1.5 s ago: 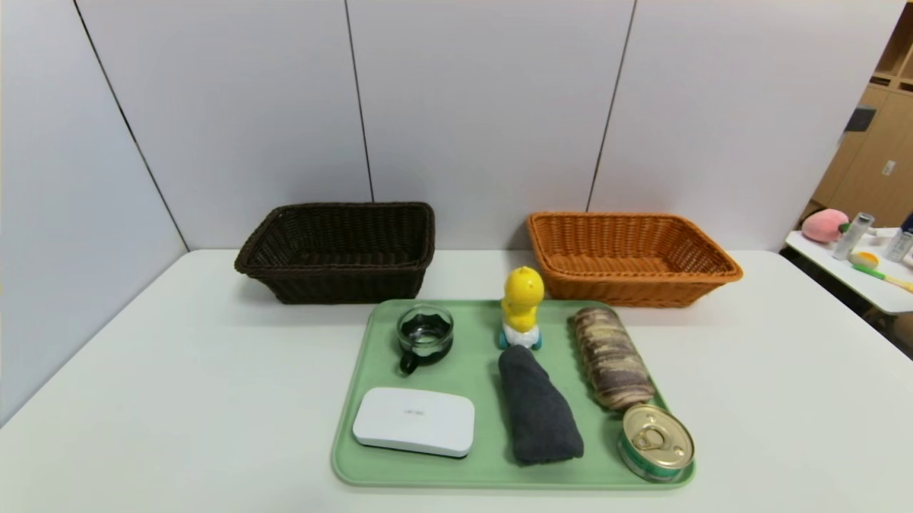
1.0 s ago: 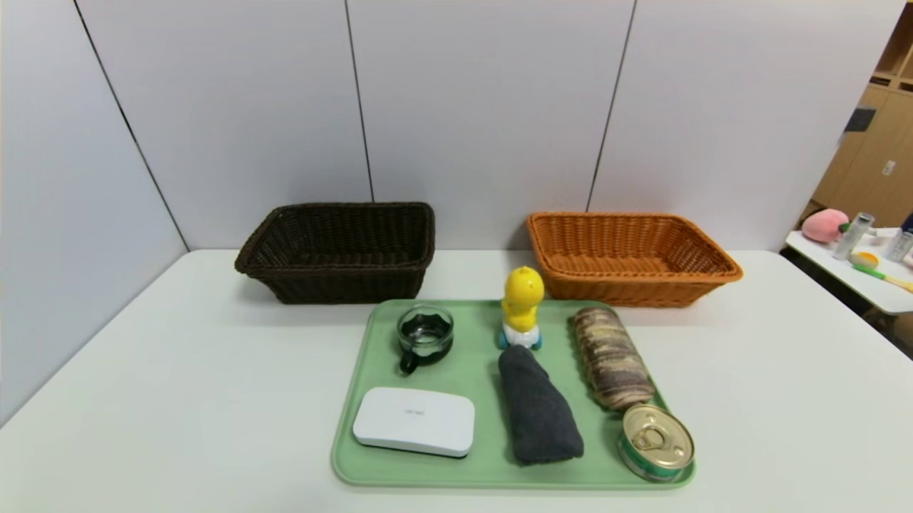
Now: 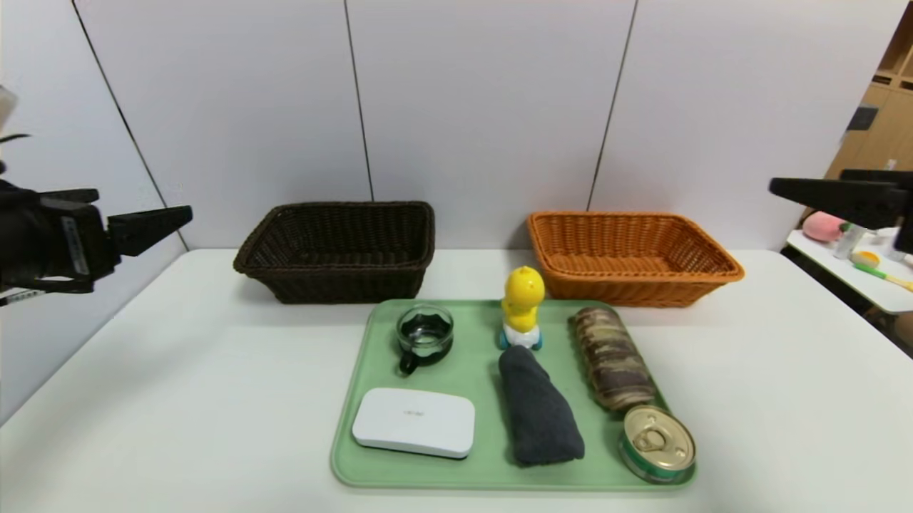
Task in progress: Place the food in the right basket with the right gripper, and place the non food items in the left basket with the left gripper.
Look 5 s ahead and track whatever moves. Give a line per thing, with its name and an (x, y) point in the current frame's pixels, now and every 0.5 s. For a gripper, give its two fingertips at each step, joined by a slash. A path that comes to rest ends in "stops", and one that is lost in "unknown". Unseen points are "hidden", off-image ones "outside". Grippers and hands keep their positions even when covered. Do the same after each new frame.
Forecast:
striped bread loaf: (612, 358) (612, 358) (612, 358) (612, 358) (612, 358) (609, 361) (606, 362) (607, 354) (613, 330) (642, 329) (673, 267)
robot's left gripper: (77, 203)/(170, 215) (150, 224)/(226, 240) (155, 241)/(231, 255) (152, 253)/(229, 266) (143, 254)/(222, 267) stops
robot's right gripper: (804, 186)/(875, 176) (645, 229)/(713, 229) (593, 310)/(661, 306) (589, 342)/(656, 337) (583, 347)/(649, 343) (588, 347)/(629, 344) (607, 348)/(608, 347) (611, 341)/(613, 341) (611, 308)/(612, 308) (640, 318)/(641, 317) (680, 243)/(682, 243)

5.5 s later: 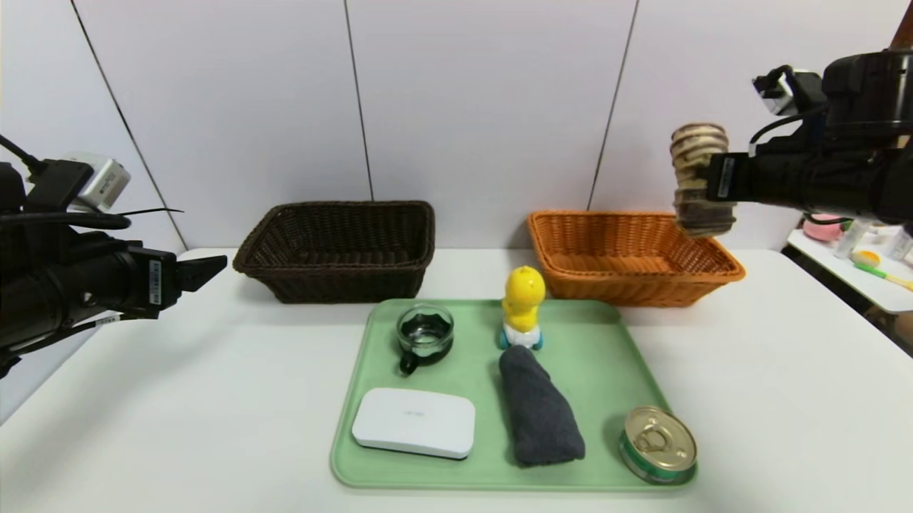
striped bread loaf: (702, 180) (683, 201) (673, 214) (678, 222) (639, 241) (607, 258) stops
green and gold tin can: (658, 443) (658, 443) (658, 443) (658, 443) (658, 443) (658, 443) (658, 443) (658, 443) (658, 443) (660, 443) (632, 440)
robot's left gripper: (134, 254)/(215, 265) (136, 256)/(216, 267) (139, 261)/(219, 271) (143, 264)/(221, 274) (143, 265)/(222, 275) (143, 267)/(222, 277) (142, 270)/(222, 280) (138, 275)/(218, 286) (135, 279)/(216, 290) (128, 274)/(211, 285) (127, 274)/(210, 285)
robot's right gripper: (718, 170)/(720, 170) (695, 196)/(697, 196) (679, 211)/(681, 211) (661, 213)/(693, 212) (653, 202)/(704, 199) (661, 200)/(730, 194) (683, 336)/(763, 332) (686, 427)/(767, 412) (635, 440)/(711, 419) (619, 450)/(694, 427) (611, 440)/(685, 418)

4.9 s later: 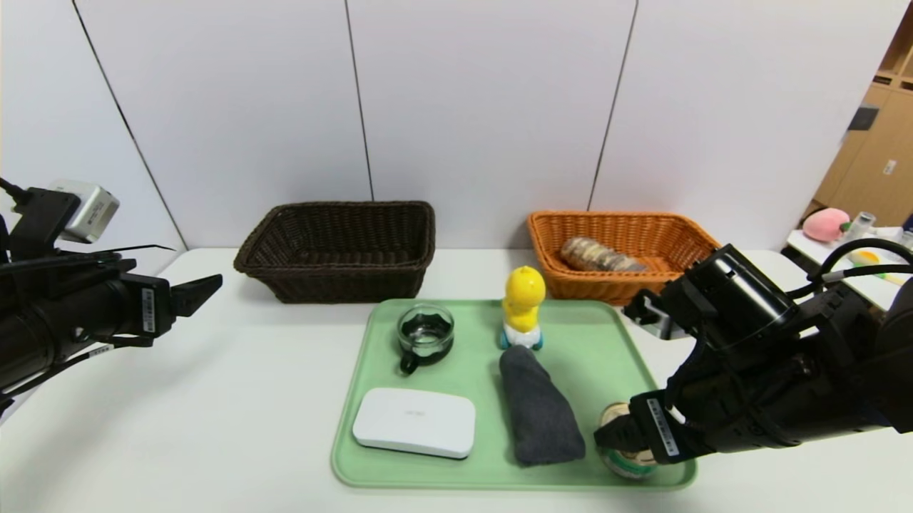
robot's left gripper: (127, 274)/(210, 284) (123, 273)/(207, 284) (121, 277)/(206, 287) (122, 280)/(206, 289) (122, 283)/(206, 292) (118, 285)/(203, 293) (115, 288)/(200, 296) stops
robot's right gripper: (611, 440)/(685, 419) (612, 443)/(685, 421) (613, 453)/(687, 429) (604, 447)/(676, 424) (604, 463)/(674, 435) (604, 459)/(674, 430) (598, 455)/(667, 425) (602, 458)/(671, 428) (596, 450)/(664, 422) (606, 444)/(652, 425) (607, 443)/(652, 423)

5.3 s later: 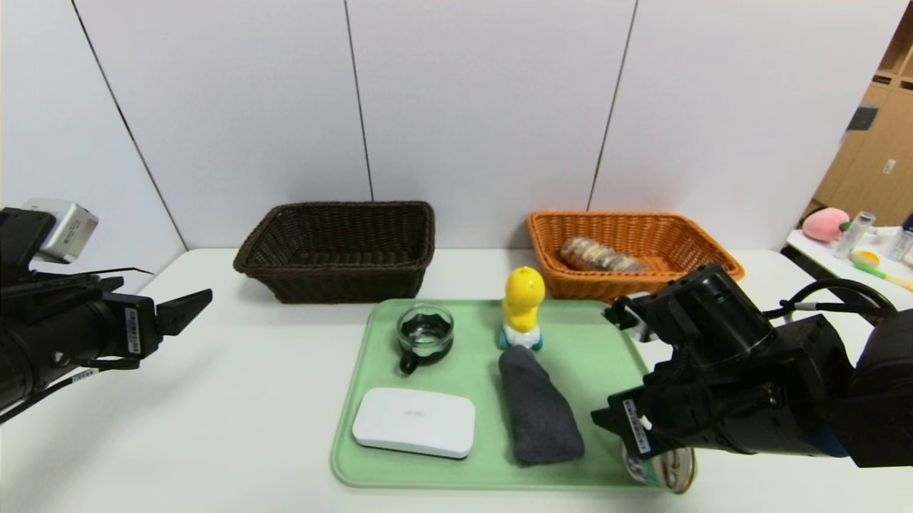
green and gold tin can: (659, 457) (663, 439) (663, 436) (663, 436) (663, 436) (663, 436) (663, 436) (663, 436) (663, 436) (663, 433) (661, 417)
robot's left gripper: (113, 292)/(199, 299) (112, 292)/(199, 299) (110, 295)/(197, 303) (108, 294)/(196, 302) (108, 299)/(195, 306) (107, 300)/(194, 308) (101, 303)/(190, 311) stops
robot's right gripper: (605, 420)/(645, 404) (628, 400)/(630, 399) (613, 378)/(615, 377) (596, 381)/(635, 369) (595, 379)/(654, 360) (624, 397)/(692, 369) (667, 436)/(732, 387) (666, 460)/(727, 406) (660, 467)/(721, 413) (662, 455)/(712, 414) (677, 445)/(697, 428)

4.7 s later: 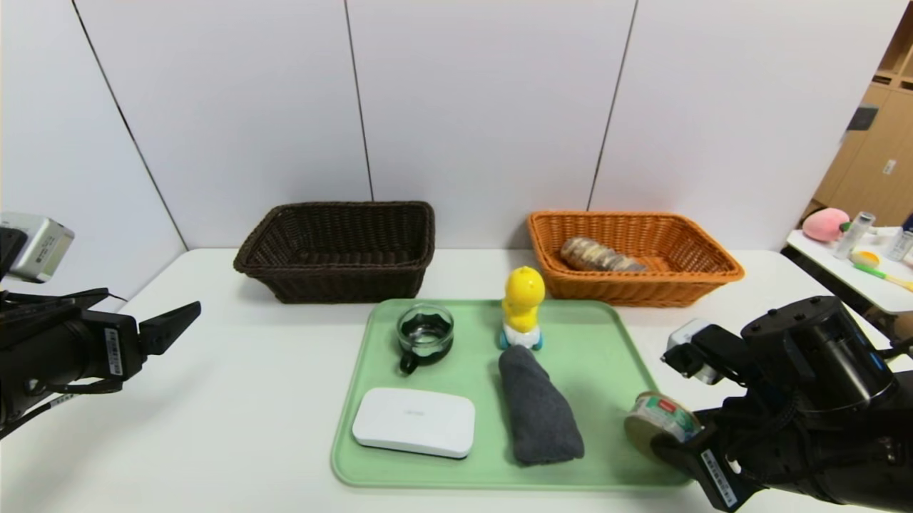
green and gold tin can: (663, 430) (661, 408) (665, 352) (674, 234) (671, 199) (665, 216) (667, 226) (673, 228) (668, 240) (656, 254) (653, 254)
robot's left gripper: (96, 305)/(186, 313) (95, 308)/(186, 317) (94, 308)/(185, 317) (91, 307)/(182, 316) (91, 307)/(182, 316) (91, 308)/(182, 317) (92, 310)/(183, 319) (90, 310)/(182, 319) (88, 310)/(179, 319) (83, 312)/(176, 321) (80, 317)/(174, 326)
robot's right gripper: (670, 448)/(703, 422) (672, 437)/(692, 420) (663, 390)/(685, 375) (672, 257)/(696, 250) (670, 203)/(692, 200) (666, 233)/(686, 231) (668, 237)/(688, 235) (670, 241)/(690, 240) (675, 242)/(695, 240) (666, 241)/(712, 237) (651, 220)/(711, 213)

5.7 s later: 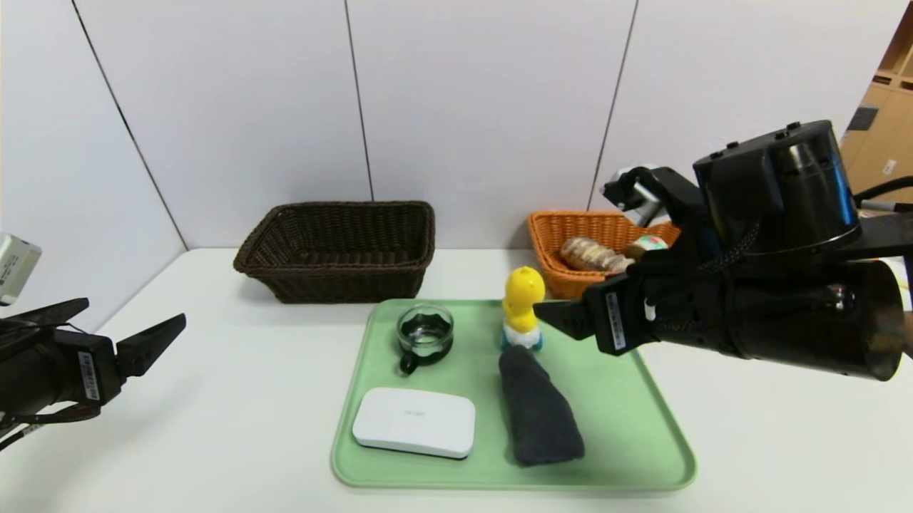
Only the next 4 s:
rolled dark grey towel: (541, 409) (541, 409) (541, 409) (541, 409) (543, 398) (519, 336) (485, 257) (452, 236) (420, 224)
robot's left gripper: (73, 317)/(169, 327) (67, 327)/(163, 338) (64, 329)/(162, 343) (66, 329)/(163, 343) (67, 333)/(164, 346) (65, 330)/(162, 343) (59, 333)/(157, 346) (53, 349)/(153, 365) (52, 358)/(153, 374)
robot's right gripper: (547, 311)/(616, 282) (533, 380)/(603, 347) (507, 403)/(575, 374) (504, 405)/(562, 382) (530, 390)/(541, 385) (525, 328)/(534, 324) (472, 243)/(481, 239) (422, 207)/(431, 204) (403, 174)/(411, 171)

